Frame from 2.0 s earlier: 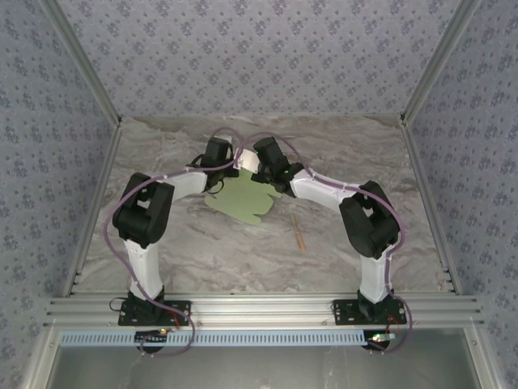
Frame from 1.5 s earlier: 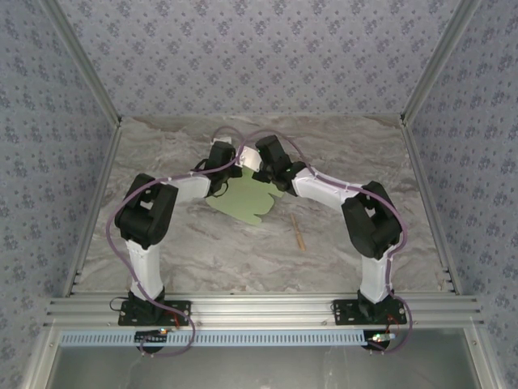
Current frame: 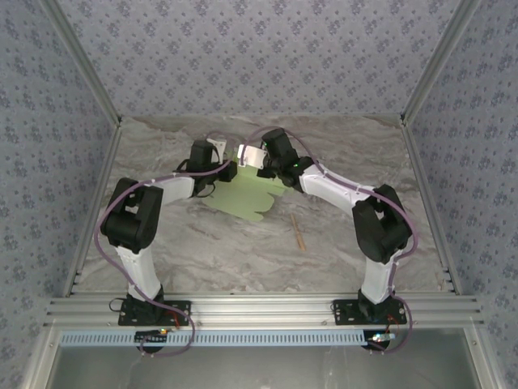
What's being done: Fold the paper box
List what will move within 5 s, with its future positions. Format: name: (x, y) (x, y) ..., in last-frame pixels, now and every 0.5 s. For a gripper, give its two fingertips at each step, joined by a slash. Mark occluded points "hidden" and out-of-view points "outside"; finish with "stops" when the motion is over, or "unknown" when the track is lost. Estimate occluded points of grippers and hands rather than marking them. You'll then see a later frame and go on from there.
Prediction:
robot's left gripper: (231, 167)/(235, 167) (231, 169)/(233, 169) (222, 169)/(224, 170) (223, 164)/(225, 164) stops
robot's right gripper: (257, 156)/(257, 156) (256, 157)/(256, 154) (257, 156)/(265, 143) (261, 150)/(277, 142) (259, 158)/(275, 153) (263, 156)/(278, 155) (258, 157)/(270, 157) (266, 162)/(279, 152) (273, 163)/(280, 152) (273, 154)/(277, 150) (267, 151)/(272, 150)

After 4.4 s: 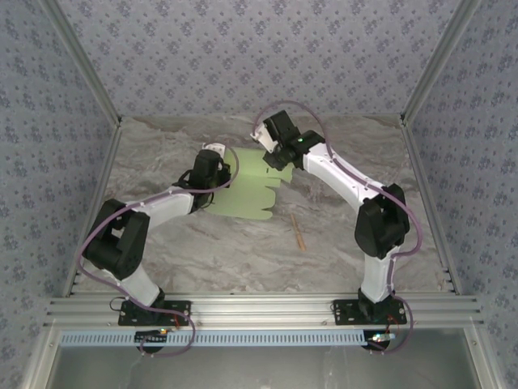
light green paper box: (246, 182) (244, 178) (243, 177) (241, 176) stops
robot's right gripper: (274, 156)/(278, 152) (269, 152)/(273, 151) (263, 152)/(271, 151) (269, 168)/(284, 164) (270, 147)/(285, 145) (258, 148)/(271, 146) (252, 150)/(263, 149) (245, 152)/(256, 152) (249, 158)/(262, 157) (261, 176)/(276, 175) (260, 172)/(277, 174)

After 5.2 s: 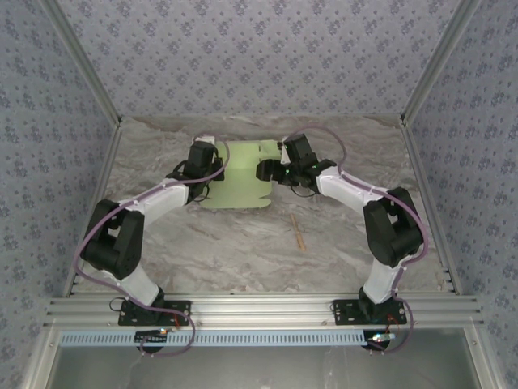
robot's right gripper: (259, 172)/(277, 176) (257, 169)/(272, 173) (260, 172)/(271, 173) (263, 171)/(272, 170) (264, 168)/(271, 167) (260, 166)/(265, 166) (256, 172)/(266, 171) (277, 169)/(292, 164) (302, 164)/(312, 163) (279, 165)/(285, 161) (271, 171)/(275, 167)

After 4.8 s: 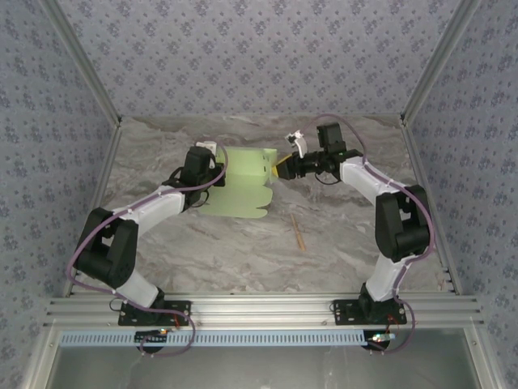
robot's right gripper: (272, 170)/(277, 166) (268, 171)/(272, 166) (269, 173)/(272, 168) (270, 174)/(273, 168) (265, 170)/(270, 166) (264, 172)/(268, 167) (268, 174)/(272, 167) (272, 173)/(276, 167) (272, 174)/(275, 168) (265, 171)/(270, 166) (256, 178)/(265, 173)

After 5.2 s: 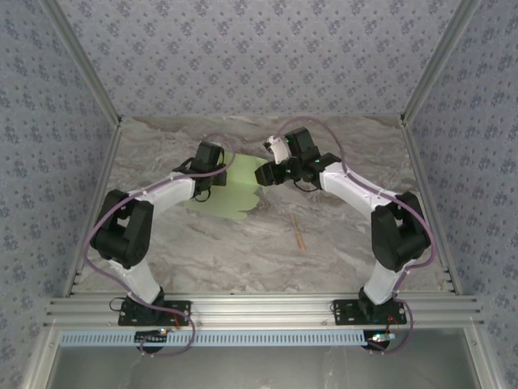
robot's right gripper: (255, 176)/(264, 173) (252, 173)/(263, 169) (259, 172)/(273, 167) (261, 169)/(273, 162) (254, 162)/(266, 157) (250, 162)/(259, 160) (250, 161)/(261, 156) (252, 165)/(267, 160) (250, 165)/(262, 162) (246, 167)/(259, 165) (251, 178)/(268, 177)

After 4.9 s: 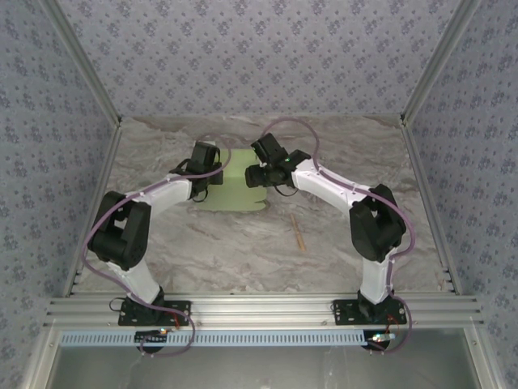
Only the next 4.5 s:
robot's right gripper: (252, 179)/(269, 177) (248, 179)/(261, 177) (241, 182)/(250, 179) (260, 174)/(272, 167) (283, 172)/(291, 169) (267, 167)/(272, 164) (261, 168)/(264, 165) (254, 170)/(259, 166) (253, 164)/(261, 159) (255, 160)/(262, 157)

